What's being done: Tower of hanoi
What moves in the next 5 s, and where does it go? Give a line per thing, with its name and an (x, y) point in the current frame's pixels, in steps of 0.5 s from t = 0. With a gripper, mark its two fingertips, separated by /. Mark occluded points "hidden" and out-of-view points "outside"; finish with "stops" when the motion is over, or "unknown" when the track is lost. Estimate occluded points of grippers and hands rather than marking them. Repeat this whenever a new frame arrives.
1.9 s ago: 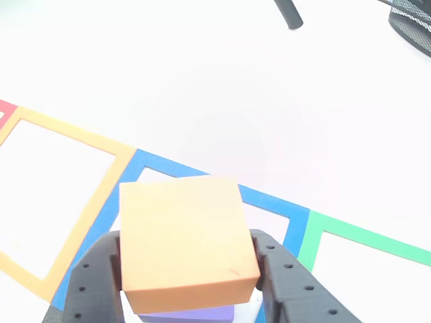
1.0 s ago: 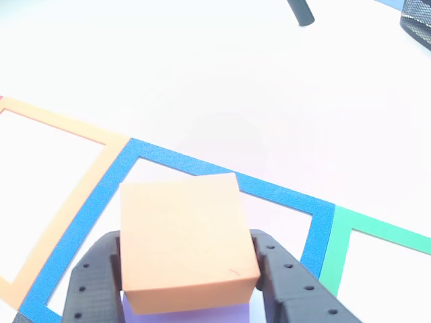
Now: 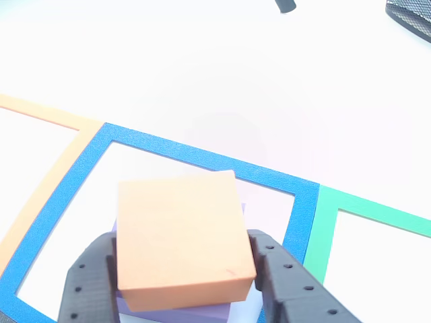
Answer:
orange cube: (185, 242) (187, 269) (125, 253) (70, 181) (20, 173) hidden hidden hidden hidden hidden hidden
red cube: hidden hidden hidden (281, 119) (261, 115) (232, 149) (206, 210) (183, 244) (172, 246) (178, 258) (204, 254)
green cube: hidden hidden hidden (275, 127) (256, 125) (229, 162) (203, 225) (181, 262) (172, 267) (176, 279) (199, 276)
black two-finger gripper: (112, 233)/(251, 231) (54, 242)/(248, 231) (193, 232)/(248, 231) (204, 233)/(248, 231) (175, 232)/(248, 231) (122, 235)/(248, 231) (72, 240)/(248, 231) (42, 244)/(248, 231) (54, 241)/(248, 231) (85, 236)/(248, 231) (131, 231)/(248, 231)

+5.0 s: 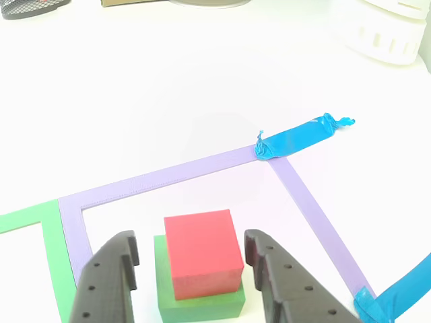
orange cube: hidden hidden hidden (5, 215) (85, 156) (26, 191) (5, 202) hidden hidden hidden hidden
red cube: (204, 254) (213, 246) (213, 246) (213, 246) (213, 246) (213, 246) (213, 246) (213, 246) (212, 251) (209, 275) (129, 219)
green cube: (199, 276) (199, 273) (244, 279) (286, 174) (304, 158) (359, 196) (411, 219) (430, 212) (430, 224) (424, 250) (299, 186)
black two-finger gripper: (131, 231)/(248, 231) (173, 231)/(252, 231) (173, 231)/(252, 231) (173, 231)/(252, 231) (173, 231)/(252, 231) (173, 231)/(252, 231) (173, 231)/(252, 231) (173, 231)/(252, 231) (162, 232)/(251, 231) (108, 233)/(248, 231) (206, 233)/(248, 231)

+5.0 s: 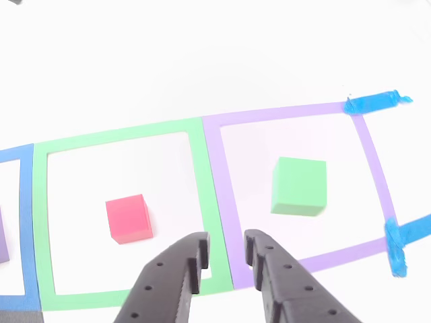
orange cube: hidden (7, 184) hidden hidden hidden hidden hidden hidden hidden hidden (38, 184)
red cube: (129, 219) (110, 151) (72, 171) (21, 274) hidden hidden hidden hidden hidden (52, 291) (160, 172)
green cube: (299, 186) (216, 113) (182, 116) (142, 206) (128, 262) (135, 244) (161, 261) (175, 261) (190, 261) (201, 260) (201, 260)
black two-finger gripper: (206, 233)/(248, 231) (209, 233)/(248, 231) (164, 232)/(248, 231) (94, 237)/(248, 231) (49, 242)/(248, 231) (44, 244)/(248, 231) (73, 238)/(248, 231) (99, 236)/(249, 231) (125, 233)/(250, 231) (145, 231)/(251, 231) (145, 231)/(251, 231)

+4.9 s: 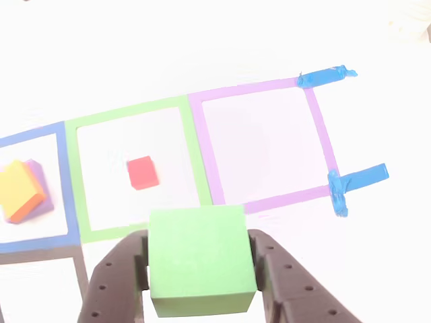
orange cube: (20, 192) (110, 153) (142, 187) (175, 236) (189, 270) (196, 273) (198, 287) (199, 305) (201, 322) (124, 196) (123, 147)
red cube: (143, 173) (228, 170) (286, 227) (352, 297) hidden hidden hidden hidden hidden (301, 246) (237, 168)
green cube: (201, 260) (201, 260) (201, 260) (201, 260) (201, 260) (201, 260) (203, 276) (205, 296) (207, 316) (118, 174) (119, 132)
black two-finger gripper: (145, 231)/(251, 231) (145, 231)/(251, 231) (145, 231)/(251, 231) (145, 231)/(251, 231) (145, 231)/(251, 231) (145, 231)/(251, 231) (135, 232)/(250, 231) (122, 233)/(249, 231) (108, 233)/(248, 231) (203, 233)/(248, 231) (209, 233)/(248, 231)

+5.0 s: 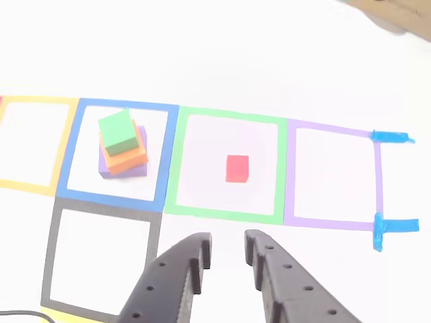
orange cube: (123, 147) (70, 174) (3, 219) hidden hidden hidden hidden hidden hidden hidden (93, 233)
red cube: (237, 168) (188, 179) (144, 225) (132, 269) (152, 284) (160, 282) (168, 262) (193, 246) (208, 242) (212, 242) (212, 242)
green cube: (119, 132) (81, 148) hidden hidden hidden hidden hidden hidden hidden hidden (82, 212)
black two-finger gripper: (209, 233)/(248, 231) (190, 233)/(248, 231) (108, 233)/(248, 231) (87, 236)/(248, 231) (83, 236)/(248, 231) (83, 236)/(248, 231) (83, 236)/(248, 231) (104, 233)/(248, 231) (152, 232)/(250, 231) (174, 231)/(251, 231) (174, 231)/(251, 231)

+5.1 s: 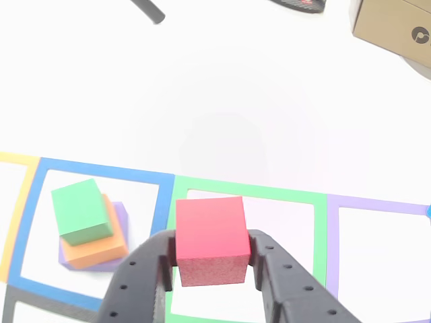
orange cube: (93, 233) (192, 217) (181, 235) (189, 252) (196, 268) (203, 285) (205, 284) (207, 282) (214, 272) (237, 228) (261, 185)
red cube: (212, 242) (212, 242) (212, 242) (212, 242) (212, 242) (212, 242) (212, 245) (212, 248) (213, 243) (223, 206) (233, 168)
green cube: (82, 212) (191, 204) (181, 216) (188, 231) (194, 247) (201, 262) (204, 262) (208, 262) (214, 255) (230, 215) (246, 176)
black two-finger gripper: (174, 231)/(251, 231) (174, 231)/(251, 231) (174, 231)/(251, 231) (174, 231)/(251, 231) (174, 231)/(251, 231) (174, 231)/(251, 231) (183, 232)/(250, 231) (193, 232)/(249, 231) (201, 233)/(248, 231) (206, 233)/(248, 231) (211, 233)/(248, 231)

